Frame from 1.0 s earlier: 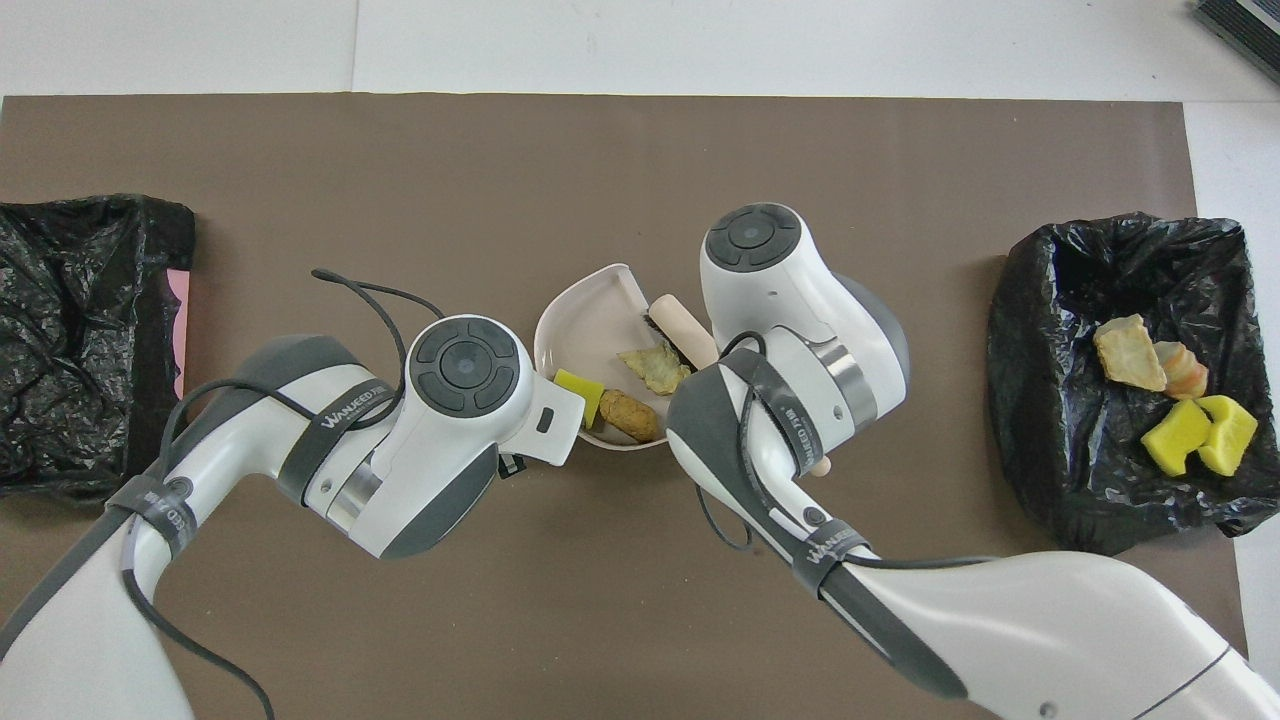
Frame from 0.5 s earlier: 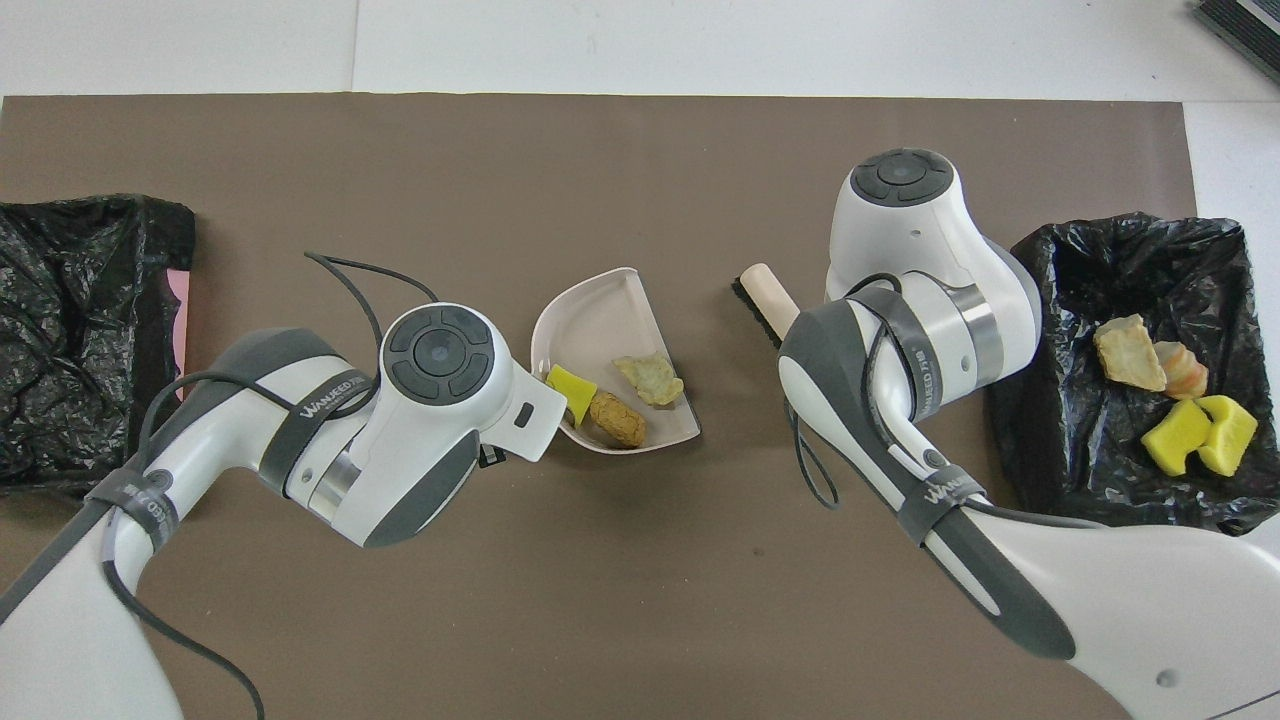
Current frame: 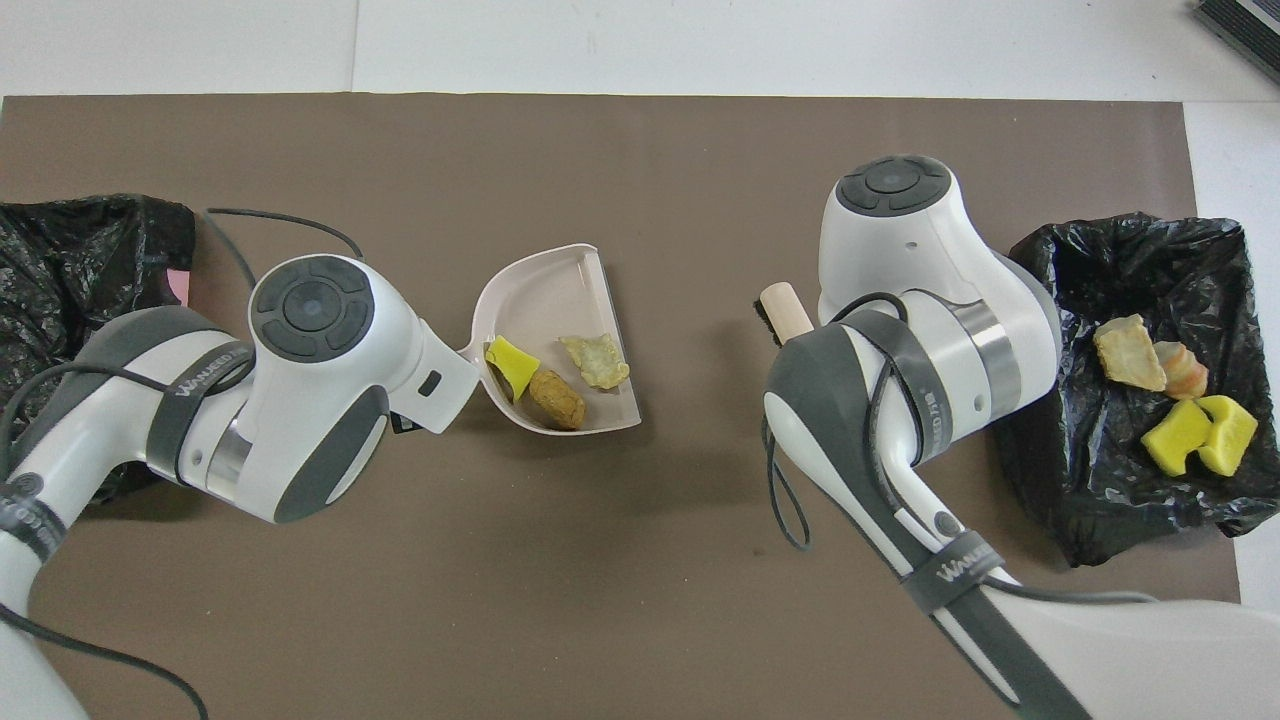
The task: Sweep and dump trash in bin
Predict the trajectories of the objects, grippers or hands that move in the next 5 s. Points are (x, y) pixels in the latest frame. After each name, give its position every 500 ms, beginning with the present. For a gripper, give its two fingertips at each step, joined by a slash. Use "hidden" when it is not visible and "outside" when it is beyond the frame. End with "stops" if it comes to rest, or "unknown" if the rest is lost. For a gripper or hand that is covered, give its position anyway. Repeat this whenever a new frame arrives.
beige dustpan: (536, 344) (410, 330) (241, 316) (86, 315) (28, 332) (4, 388) hidden (12, 400) (84, 332) (231, 280) (391, 250)
beige hand brush: (828, 390) hidden (606, 570) (599, 579) stops
yellow sponge piece: (512, 366) (380, 349) (213, 339) (29, 355) hidden hidden (24, 372) (24, 431) (24, 442) (24, 442) hidden
brown oval nugget: (556, 398) (424, 388) (264, 380) (78, 387) hidden hidden (92, 430) (92, 430) (92, 430) (92, 430) hidden
pale yellow-orange food scrap: (596, 360) (472, 350) (308, 337) (118, 337) (22, 359) (4, 387) (72, 379) (88, 376) hidden hidden hidden
robot's left gripper: (412, 384)/(407, 358) (288, 365)/(285, 337) (82, 362)/(77, 333) outside outside outside outside outside outside (112, 393)/(87, 372) (342, 371)/(314, 360)
robot's right gripper: (868, 442)/(848, 452) (736, 542)/(714, 547) (639, 608)/(617, 610) (618, 635)/(597, 637) (618, 628)/(594, 629) (633, 615)/(552, 622) (705, 542)/(617, 559) (876, 417)/(783, 437) (1038, 352)/(940, 363) (1130, 339)/(1028, 342) (1199, 331)/(1093, 335)

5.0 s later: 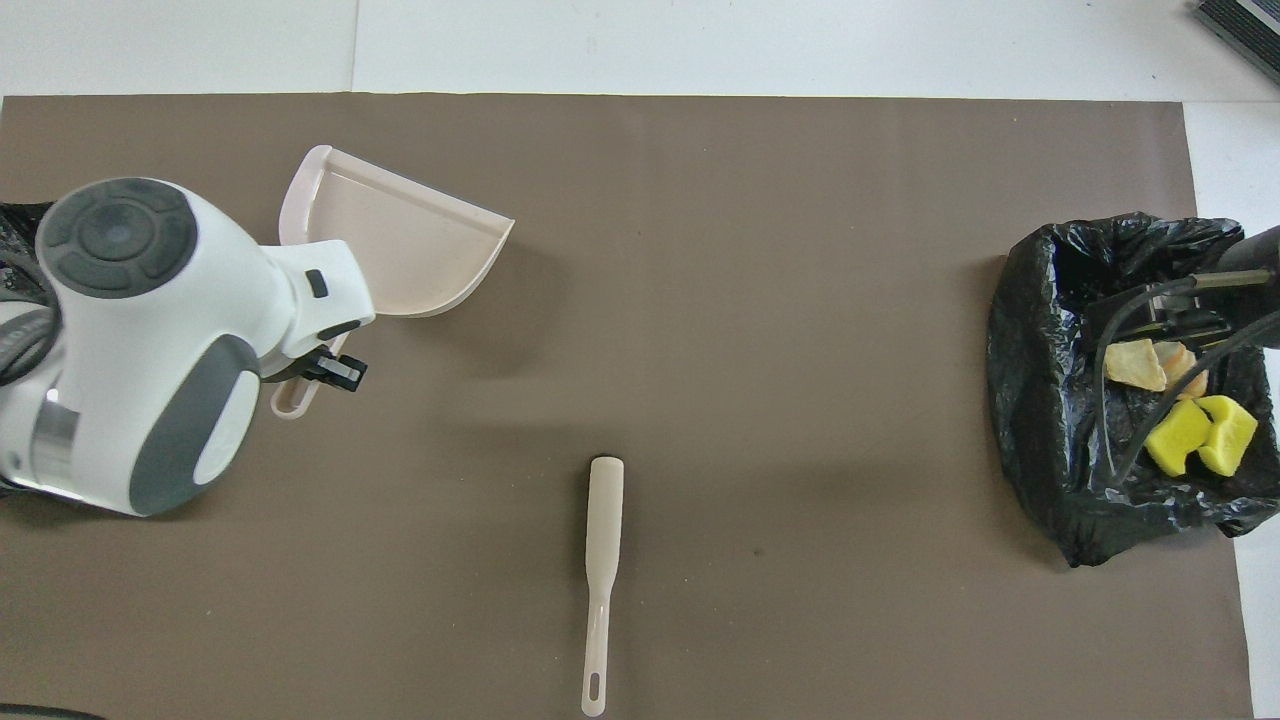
beige dustpan: (382, 250) (514, 249) (575, 258) (609, 271) (618, 279) stops
robot's left gripper: (328, 371)/(300, 359) (510, 357)/(483, 353) (589, 361)/(563, 361) (626, 371)/(601, 370) (626, 370)/(600, 369) (641, 368)/(581, 365) (577, 333)/(496, 329) (409, 319)/(311, 307) (217, 334)/(103, 314) (124, 378)/(2, 357) (112, 374)/outside
robot's right gripper: (1194, 332)/(1090, 336) (1211, 318)/(1104, 318) (1207, 320)/(1100, 316) (1205, 313)/(1097, 307) (1203, 313)/(1095, 307) (1201, 312)/(1093, 308) (1201, 312)/(1093, 308) (1204, 313)/(1096, 307) (1205, 324)/(1098, 319) (1206, 336)/(1099, 331) (1204, 349)/(1097, 345)

